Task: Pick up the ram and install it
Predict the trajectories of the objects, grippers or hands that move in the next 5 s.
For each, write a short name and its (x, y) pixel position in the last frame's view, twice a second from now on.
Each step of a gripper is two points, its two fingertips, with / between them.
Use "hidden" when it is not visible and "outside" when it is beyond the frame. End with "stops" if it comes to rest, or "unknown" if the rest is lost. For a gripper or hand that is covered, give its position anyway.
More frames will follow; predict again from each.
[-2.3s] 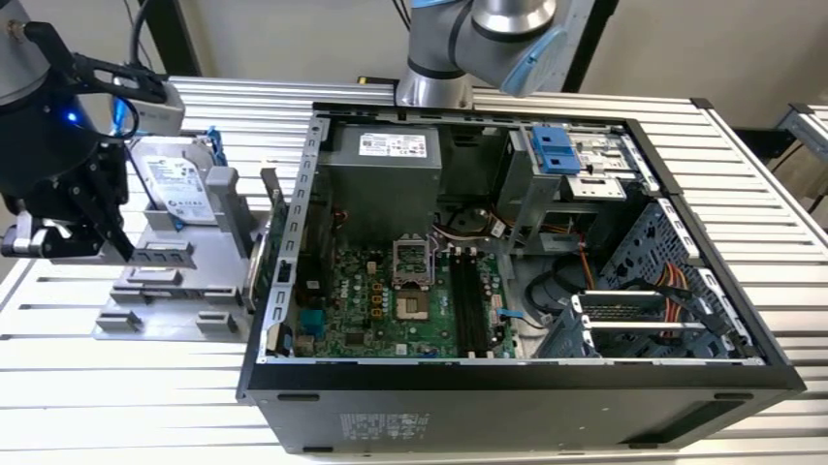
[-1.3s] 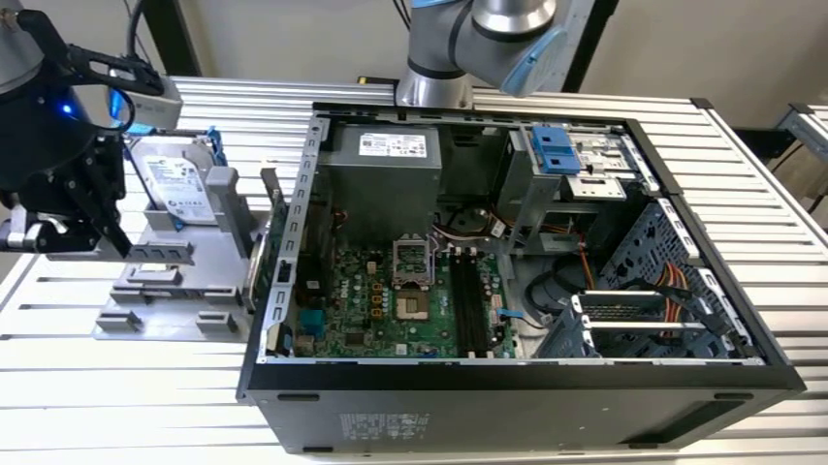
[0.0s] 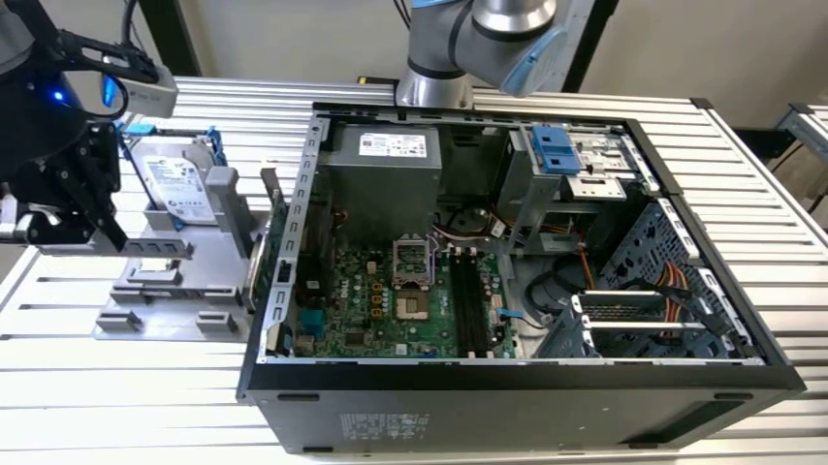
RAM stick: (113, 247) (110, 244) (108, 241) (106, 238) (104, 236) (102, 233) (101, 231) (99, 228) (96, 225) stops
gripper: (111, 243)/(111, 243) (109, 240)/(109, 240) (107, 237)/(107, 237) (105, 235)/(105, 235) (103, 232)/(103, 232) (101, 229)/(101, 229) (99, 227)/(99, 227) (98, 224)/(98, 224) (96, 222)/(96, 222) stops

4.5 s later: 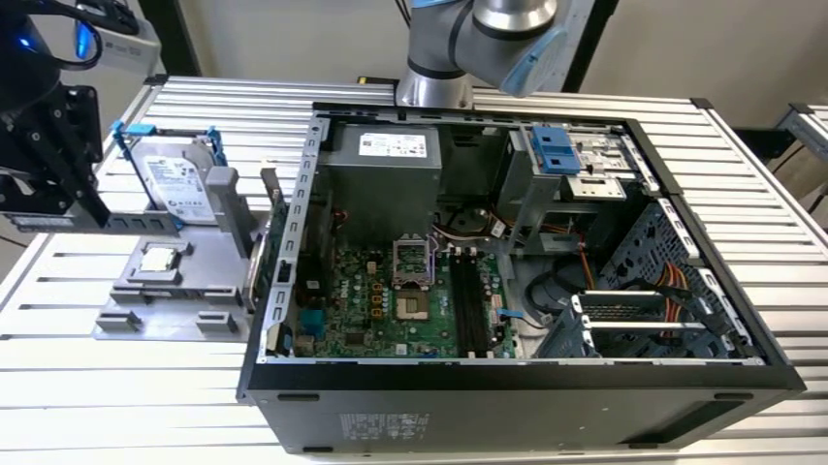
RAM stick: (94, 222) (93, 220) (91, 218) (89, 215) (86, 213) (83, 209) stops
gripper: (94, 219)/(94, 219) (92, 217)/(92, 217) (91, 215)/(91, 215) (89, 212)/(89, 212) (87, 209)/(87, 209) (84, 206)/(84, 206) (82, 202)/(82, 202) stops

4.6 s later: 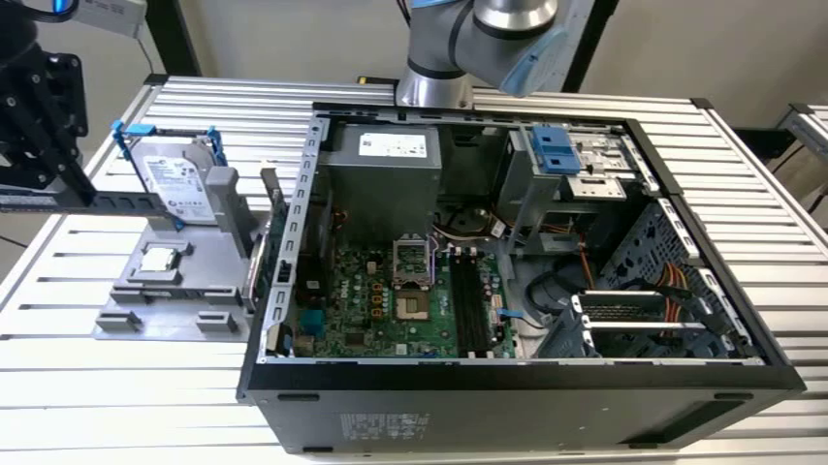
RAM stick: (78, 203) (84, 203) (90, 203) (96, 203) (101, 203) (106, 203) (111, 203) (117, 203) (123, 203) (129, 203) (135, 203)
gripper: (81, 198)/(81, 198) (87, 198)/(87, 198) (93, 199)/(93, 199) (100, 199)/(100, 199) (105, 199)/(105, 199) (110, 199)/(110, 199) (116, 199)/(116, 199) (121, 199)/(121, 199) (128, 199)/(128, 199) (135, 199)/(135, 199) (141, 199)/(141, 199)

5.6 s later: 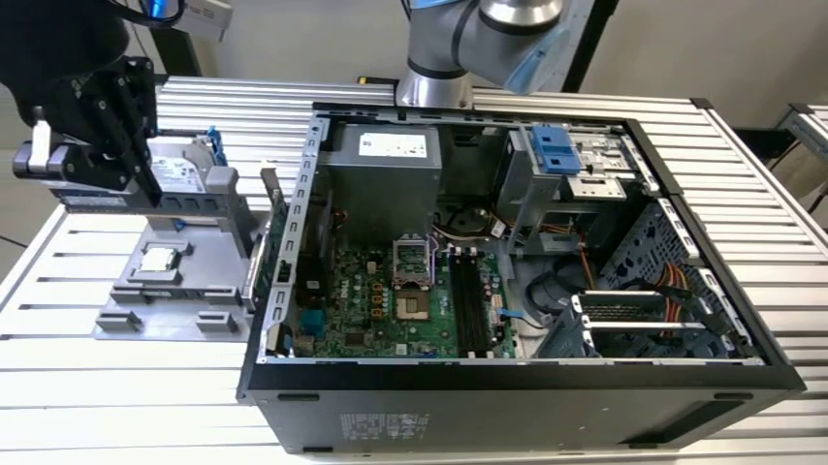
RAM stick: (142, 203) (149, 203) (155, 203) (162, 203) (169, 204) (175, 204) (181, 204) (187, 204) (193, 204) (198, 204) (203, 204)
gripper: (149, 199)/(149, 199) (155, 200)/(155, 200) (162, 200)/(162, 200) (169, 200)/(169, 200) (176, 200)/(176, 200) (182, 200)/(182, 200) (189, 200)/(189, 200) (195, 200)/(195, 200) (201, 200)/(201, 200) (205, 200)/(205, 200) (210, 200)/(210, 200)

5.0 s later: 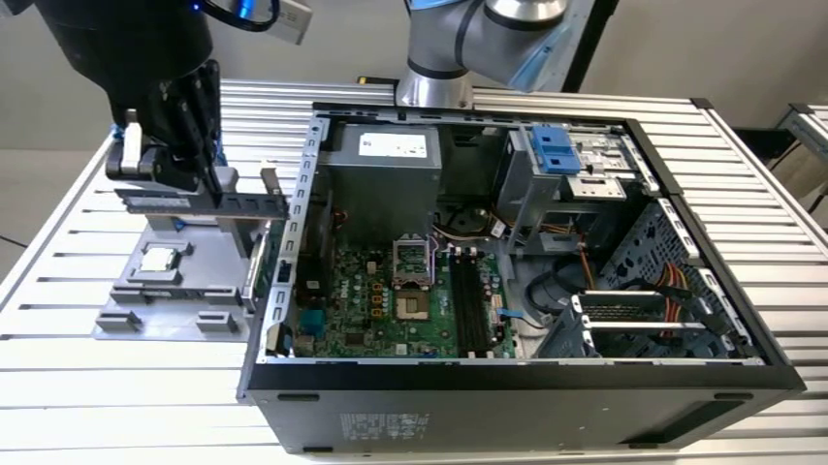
RAM stick: (203, 204) (208, 204) (213, 204) (217, 204) (223, 204) (227, 204) (231, 205) (237, 205) (243, 205) (249, 205) (257, 205)
gripper: (210, 200)/(210, 200) (215, 200)/(215, 200) (220, 200)/(220, 200) (225, 201)/(225, 201) (230, 201)/(230, 201) (235, 201)/(235, 201) (240, 201)/(240, 201) (246, 201)/(246, 201) (252, 201)/(252, 201) (257, 201)/(257, 201) (264, 201)/(264, 201)

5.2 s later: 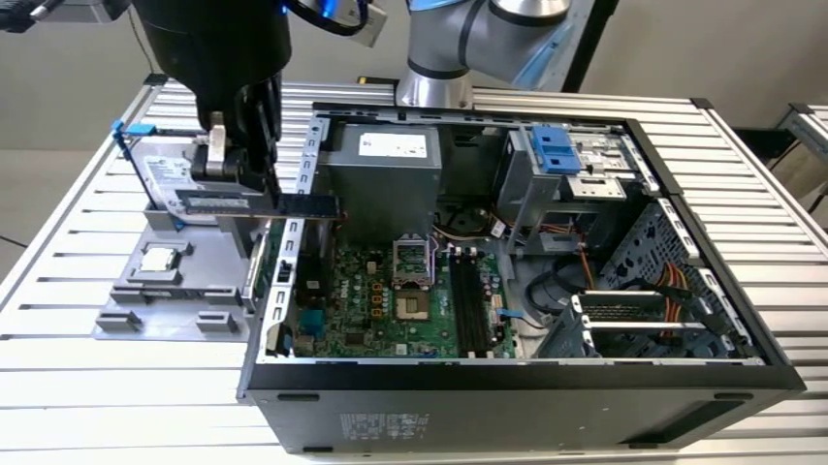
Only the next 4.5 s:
RAM stick: (260, 205) (265, 205) (269, 205) (274, 205) (279, 205) (284, 205) (289, 205) (295, 205) (302, 205) (309, 205)
gripper: (268, 201)/(268, 201) (273, 201)/(273, 201) (278, 201)/(278, 201) (283, 201)/(283, 201) (287, 201)/(287, 201) (292, 201)/(292, 201) (297, 202)/(297, 202) (301, 202)/(301, 202) (307, 202)/(307, 202) (317, 202)/(317, 202)

